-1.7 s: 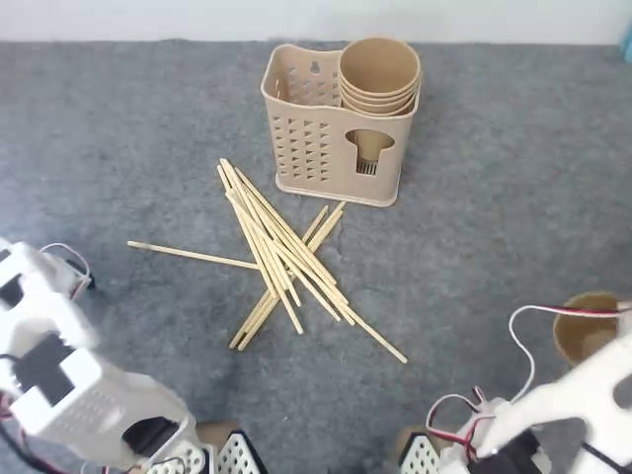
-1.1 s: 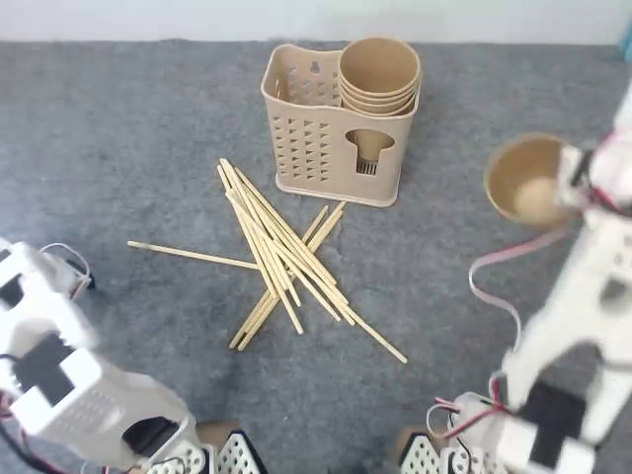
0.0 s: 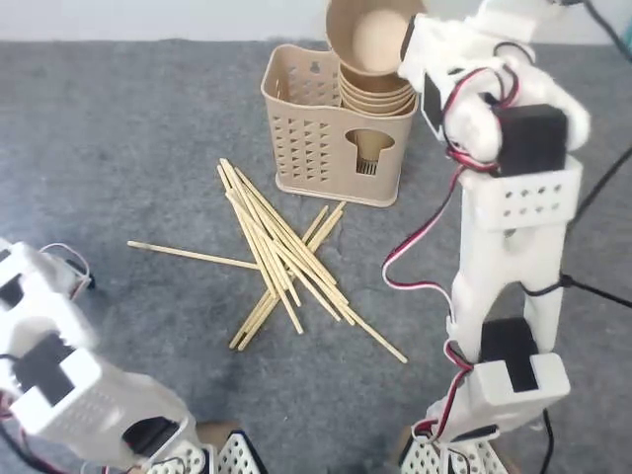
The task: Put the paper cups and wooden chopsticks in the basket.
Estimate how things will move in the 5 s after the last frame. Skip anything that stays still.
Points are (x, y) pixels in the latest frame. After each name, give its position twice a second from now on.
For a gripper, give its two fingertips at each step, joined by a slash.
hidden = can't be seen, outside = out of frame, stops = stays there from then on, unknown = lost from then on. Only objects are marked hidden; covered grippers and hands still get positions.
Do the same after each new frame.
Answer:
brown paper cup: (376, 34) (383, 46) (388, 57) (384, 68) (379, 78) stops
wooden chopstick: (282, 256) (282, 256) (282, 256) (282, 256) (282, 256) (282, 256) (282, 256) (278, 250) (274, 244) stops
right gripper: (408, 39)/(425, 44) (418, 50)/(440, 55) (424, 62)/(451, 67) (408, 75)/(443, 79) (393, 89)/(434, 91) (324, 204)/(355, 192) (278, 260)/(306, 241) (282, 252)/(307, 235) (287, 245)/(309, 229) (293, 231)/(316, 215) (311, 263)/(331, 250)

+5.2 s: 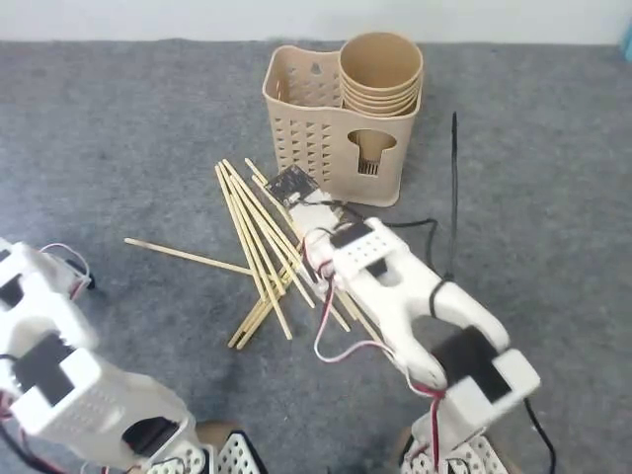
wooden chopstick: (346, 298) (347, 297) (348, 296) (350, 298) (349, 298) (349, 299) (349, 299) (350, 299) (351, 292) (356, 238) (365, 197)
wooden chopstick: (300, 241) (304, 242) (308, 243) (314, 249) (309, 254) (308, 255) (309, 256) (309, 256) (307, 262) stops
wooden chopstick: (303, 257) (305, 252) (307, 248) (309, 253) (312, 264) stops
left gripper: (85, 290)/(93, 285) (85, 290)/(93, 285) (85, 290)/(93, 285) (85, 290)/(93, 285) (85, 290)/(93, 285) (85, 290)/(93, 285) (85, 290)/(93, 285) (85, 290)/(93, 285) (85, 290)/(93, 285) (104, 283)/(114, 275) (122, 269)/(138, 256)
right gripper: (310, 265)/(328, 253) (316, 263)/(329, 254) (322, 261)/(331, 256) (323, 261)/(332, 256) (321, 266)/(335, 257) (318, 260)/(336, 249) (316, 251)/(337, 240) (313, 249)/(325, 242) (314, 235)/(323, 230) (322, 186)/(332, 182) (333, 150)/(345, 145)

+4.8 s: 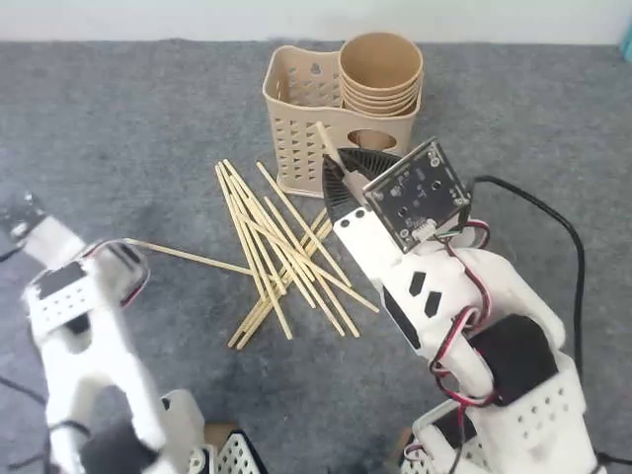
wooden chopstick: (200, 260) (200, 260) (199, 258) (196, 285) (188, 243) (123, 163) (97, 129) (99, 61) (225, 22) (277, 28) (285, 65)
wooden chopstick: (359, 199) (374, 193) (377, 191) (375, 186) (349, 93) (344, 14) (339, 54) (299, 91) (295, 113) stops
left gripper: (118, 277)/(130, 267) (127, 256)/(150, 239) (131, 249)/(160, 225) (142, 245)/(151, 239) (128, 199)/(135, 195) (46, 117)/(54, 112) (16, 102)/(25, 94) (2, 18)/(12, 12) (156, 0)/(166, 0) (231, 0)/(250, 0) (210, 19)/(252, 12)
right gripper: (327, 153)/(339, 148) (343, 146)/(355, 141) (347, 143)/(358, 138) (348, 136)/(359, 131) (363, 33)/(380, 37) (363, 0)/(376, 0) (350, 0)/(373, 0) (393, 20)/(441, 23) (468, 193)/(510, 199) (446, 261)/(483, 272) (445, 259)/(482, 271)

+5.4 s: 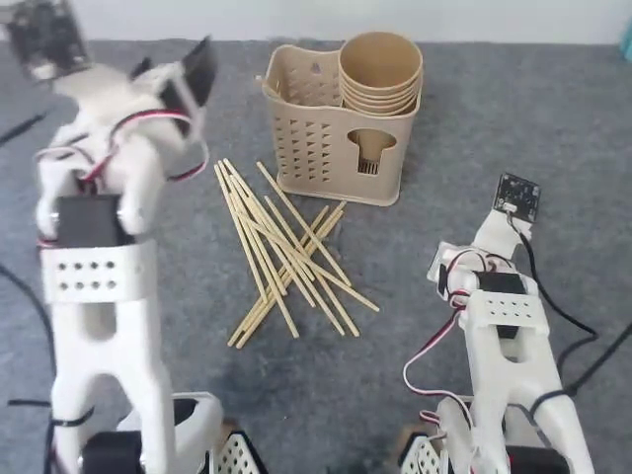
wooden chopstick: (306, 265) (306, 265) (306, 265) (308, 265) (314, 265) (316, 268) (315, 265) (315, 265) (316, 263) (316, 263) (320, 267)
wooden chopstick: (273, 242) (273, 242) (273, 242) (272, 241) (269, 241) (277, 256) (278, 260) (276, 268) (273, 275) stops
wooden chopstick: (295, 269) (295, 269) (295, 269) (296, 271) (301, 280) (302, 285) (305, 287) (313, 306) (311, 314) (311, 316) (306, 318)
wooden chopstick: (311, 267) (311, 267) (311, 267) (311, 268) (314, 281) (326, 302) stops
wooden chopstick: (269, 220) (269, 220) (269, 220) (268, 221) (268, 228) (279, 237) (282, 238) stops
left gripper: (148, 58)/(209, 37) (166, 194)/(203, 177) (170, 215)/(202, 198) (138, 209)/(159, 184) (138, 209)/(159, 184) (138, 209)/(159, 184) (138, 209)/(159, 184) (140, 210)/(161, 185) (144, 210)/(168, 187) (154, 211)/(181, 191) (156, 211)/(184, 192)
right gripper: (445, 261)/(482, 273) (416, 289)/(454, 288) (336, 277)/(366, 260) (278, 256)/(305, 237) (276, 255)/(296, 239) (285, 267)/(301, 255) (287, 268)/(301, 258) (291, 266)/(305, 256) (296, 258)/(312, 248) (296, 257)/(315, 244) (289, 260)/(310, 246)

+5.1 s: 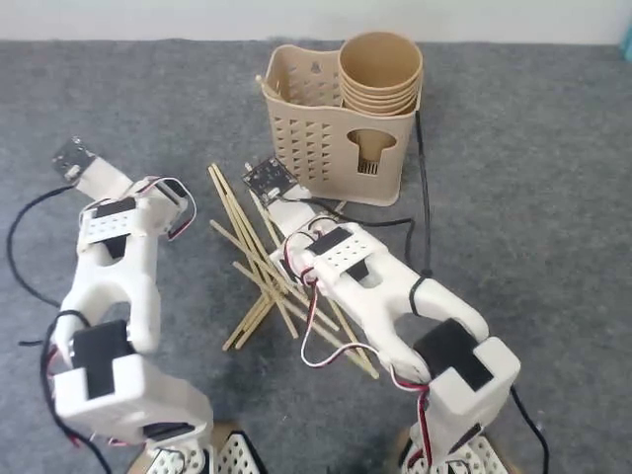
wooden chopstick: (321, 269) (323, 269) (326, 264) (327, 262) (327, 262) (327, 262) (327, 262) (327, 262) (327, 262) (327, 262) (328, 256)
wooden chopstick: (274, 276) (273, 276) (273, 276) (267, 280) (262, 284) (261, 286) (275, 275) (278, 275) (278, 275) (257, 283) (250, 278)
wooden chopstick: (238, 234) (238, 234) (238, 234) (226, 240) (218, 244) stops
wooden chopstick: (248, 228) (248, 228) (248, 228) (232, 235) (223, 240) stops
wooden chopstick: (262, 267) (262, 267) (262, 267) (249, 274) (241, 279) stops
wooden chopstick: (305, 318) (310, 325) (311, 326) (307, 329) (300, 334) (293, 339) (295, 337) (295, 337) (295, 337) (286, 347) (297, 337)
left gripper: (156, 211)/(184, 192) (191, 220)/(221, 201) (206, 229)/(239, 215) (208, 235)/(230, 227) (210, 233)/(224, 229) (212, 231)/(227, 227) (211, 228)/(240, 222) (221, 223)/(249, 217) (231, 216)/(264, 209) (231, 214)/(240, 212) (227, 207)/(237, 205)
right gripper: (287, 261)/(308, 247) (299, 249)/(310, 242) (303, 238)/(312, 232) (302, 235)/(311, 229) (302, 235)/(311, 229) (302, 235)/(311, 229) (302, 235)/(311, 229) (302, 235)/(311, 229) (302, 235)/(311, 229) (302, 235)/(311, 229) (304, 226)/(314, 220)

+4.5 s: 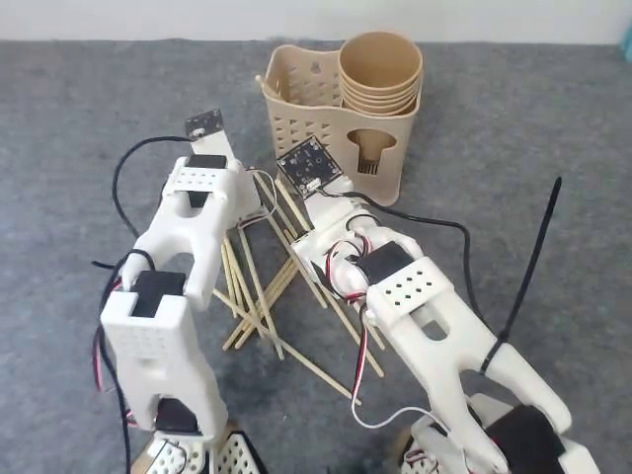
wooden chopstick: (327, 262) (328, 256) (330, 251) (300, 144) (315, 92) (331, 39) (313, 70) (300, 84) stops
wooden chopstick: (257, 283) (250, 278) (244, 274) (221, 265) (221, 265) (221, 265) (219, 264) (214, 258) (215, 210) (223, 109) (269, 20)
wooden chopstick: (286, 347) (297, 337) (308, 327) stops
left gripper: (231, 214)/(240, 212) (227, 207)/(237, 205) (223, 199)/(233, 199) (209, 192)/(217, 191) (209, 192)/(217, 191) (209, 192)/(217, 191) (206, 191)/(214, 190) (198, 187)/(207, 186) (191, 137)/(201, 135) (179, 24)/(192, 22) (240, 0)/(250, 0)
right gripper: (302, 235)/(311, 229) (304, 226)/(314, 220) (305, 217)/(316, 211) (283, 119)/(297, 116) (302, 60)/(315, 58) (321, 0)/(334, 0) (351, 48)/(398, 46) (382, 181)/(426, 175) (381, 272)/(416, 267) (380, 276)/(415, 272) (380, 276)/(415, 272)

